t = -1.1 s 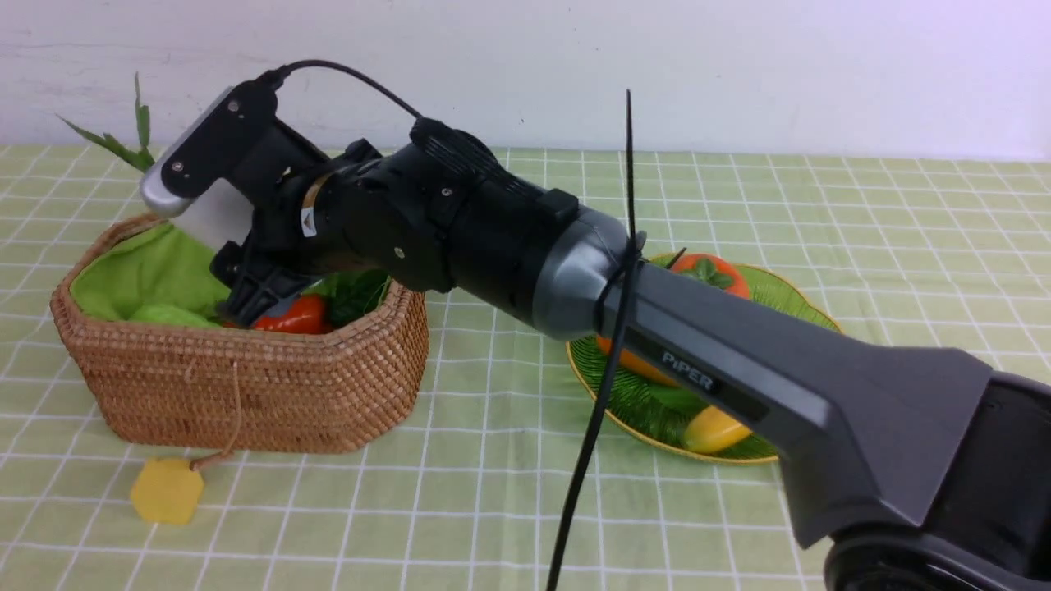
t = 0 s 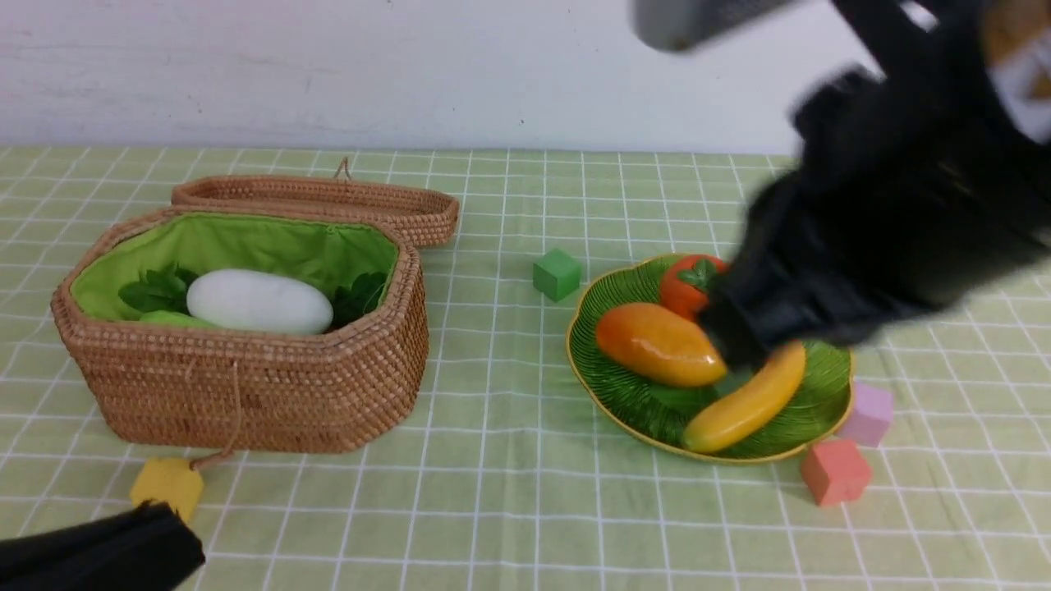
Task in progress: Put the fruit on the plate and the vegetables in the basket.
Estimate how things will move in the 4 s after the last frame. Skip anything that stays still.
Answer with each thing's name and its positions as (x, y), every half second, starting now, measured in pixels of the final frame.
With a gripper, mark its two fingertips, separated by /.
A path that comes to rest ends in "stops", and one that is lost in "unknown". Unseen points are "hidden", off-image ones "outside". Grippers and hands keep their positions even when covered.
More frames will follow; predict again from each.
robot's left gripper: (181, 535)/(182, 537) (203, 579)/(205, 582) (195, 581)/(199, 586) (191, 582)/(197, 588) (191, 582)/(197, 589) (189, 581)/(197, 589) (134, 545)/(144, 551) outside outside
robot's right gripper: (738, 311)/(741, 310) (1009, 540)/(1014, 537) outside outside outside stops

